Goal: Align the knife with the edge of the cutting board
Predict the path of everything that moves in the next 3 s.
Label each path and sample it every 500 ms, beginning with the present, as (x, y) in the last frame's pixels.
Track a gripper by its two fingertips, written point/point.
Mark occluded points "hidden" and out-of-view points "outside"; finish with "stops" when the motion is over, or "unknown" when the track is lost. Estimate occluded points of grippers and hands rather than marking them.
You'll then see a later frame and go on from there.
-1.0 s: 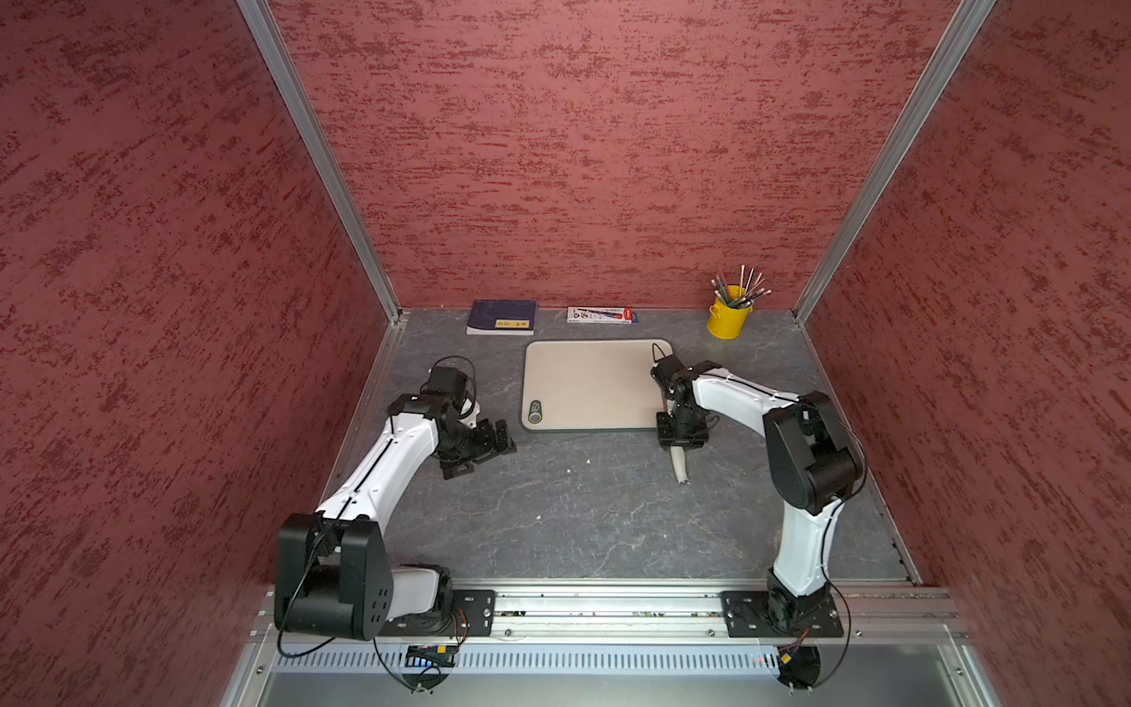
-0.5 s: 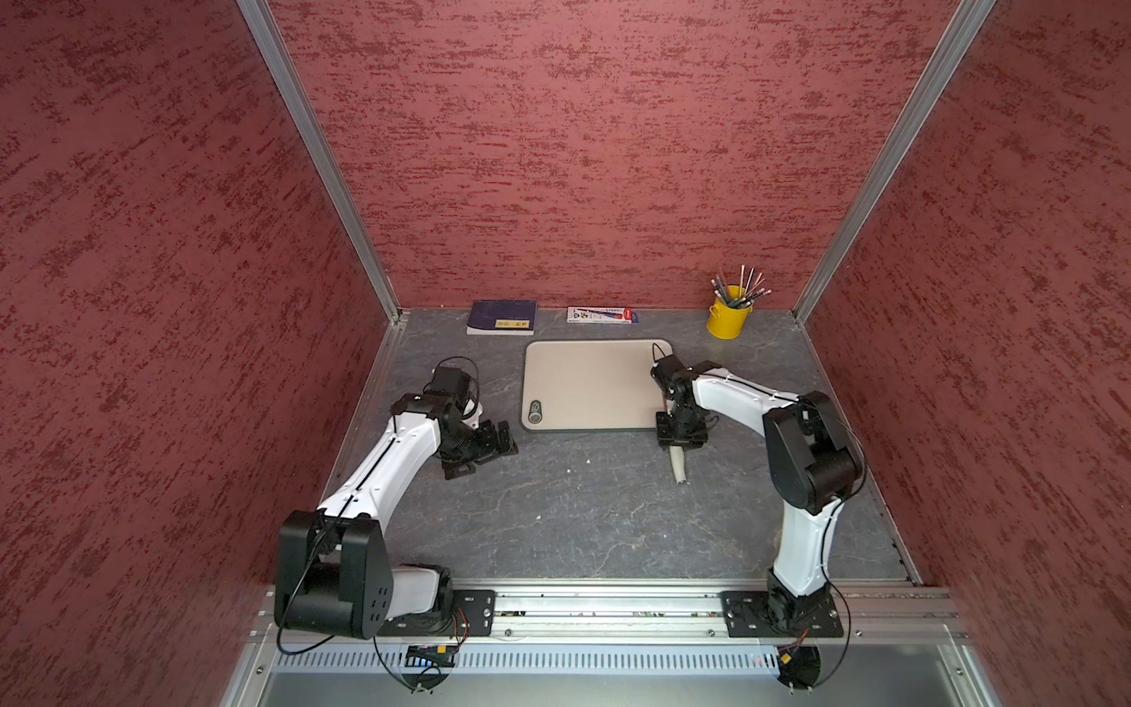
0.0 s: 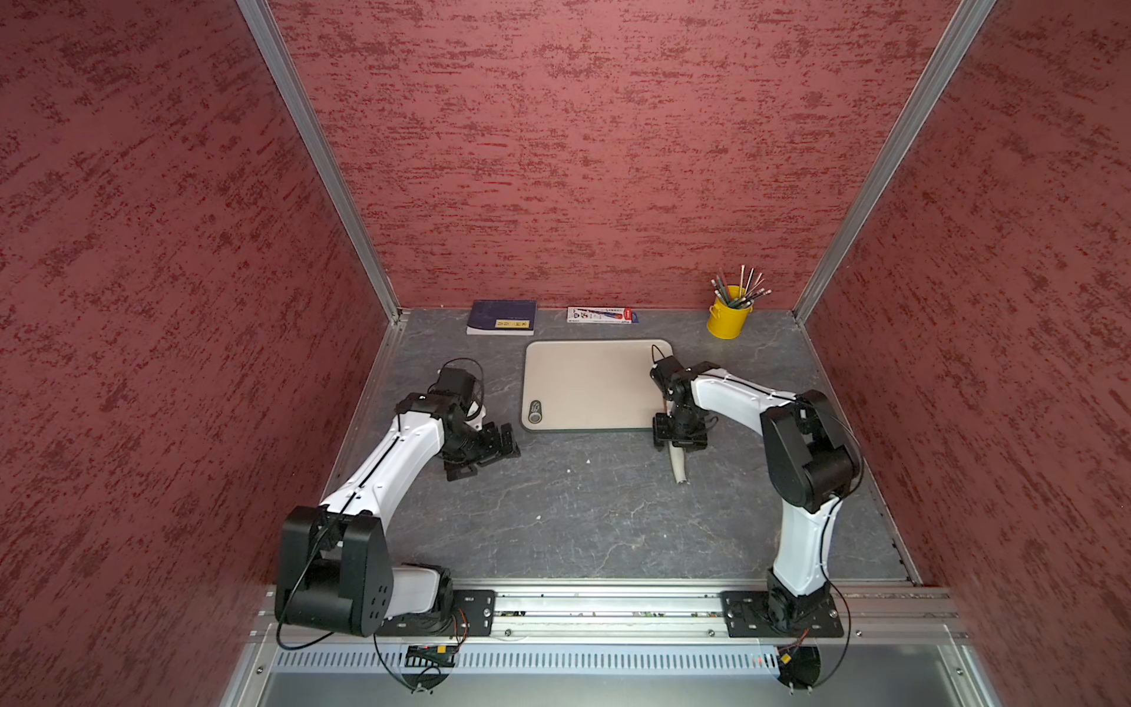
robot's left gripper: (477, 471)/(518, 454) (471, 465)/(514, 450) (445, 419)/(492, 412) (439, 411)/(483, 407) (443, 398)/(484, 396) stops
robot's right gripper: (661, 448)/(689, 449) (663, 403)/(705, 407) (720, 389)/(768, 400) (749, 410)/(795, 424) (727, 402)/(770, 408) stops

